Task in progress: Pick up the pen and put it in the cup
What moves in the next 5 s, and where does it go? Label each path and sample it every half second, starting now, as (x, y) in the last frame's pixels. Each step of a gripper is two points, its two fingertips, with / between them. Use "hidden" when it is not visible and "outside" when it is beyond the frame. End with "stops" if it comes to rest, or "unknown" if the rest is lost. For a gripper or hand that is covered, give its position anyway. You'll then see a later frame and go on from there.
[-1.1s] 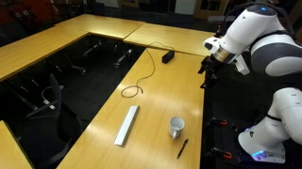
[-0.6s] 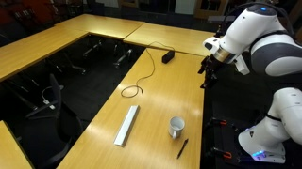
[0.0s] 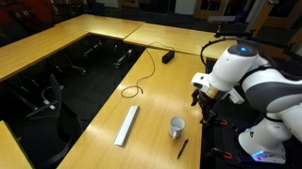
black pen: (183, 149) (183, 149) (183, 149) (183, 149) (183, 149) (183, 149) (182, 149) (180, 155) (170, 161) (168, 155) (171, 146)
gripper: (192, 106)/(201, 122) (182, 132)/(195, 146) (179, 143)/(193, 154) (179, 143)/(193, 154) (179, 144)/(193, 153) (177, 149)/(188, 154) (176, 151)/(181, 153) (177, 160)/(179, 161) (167, 163)/(169, 164) (163, 158)/(166, 158) (169, 150)/(172, 150)

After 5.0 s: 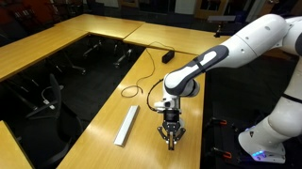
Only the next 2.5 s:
black pen: (171, 146) (177, 132) (180, 126) (180, 125) (178, 126) (176, 128)
gripper: (169, 150)/(172, 150) (176, 132)/(179, 132) (181, 127)/(183, 127) (179, 124)/(182, 125) (174, 124)/(182, 126) (168, 121)/(183, 126)

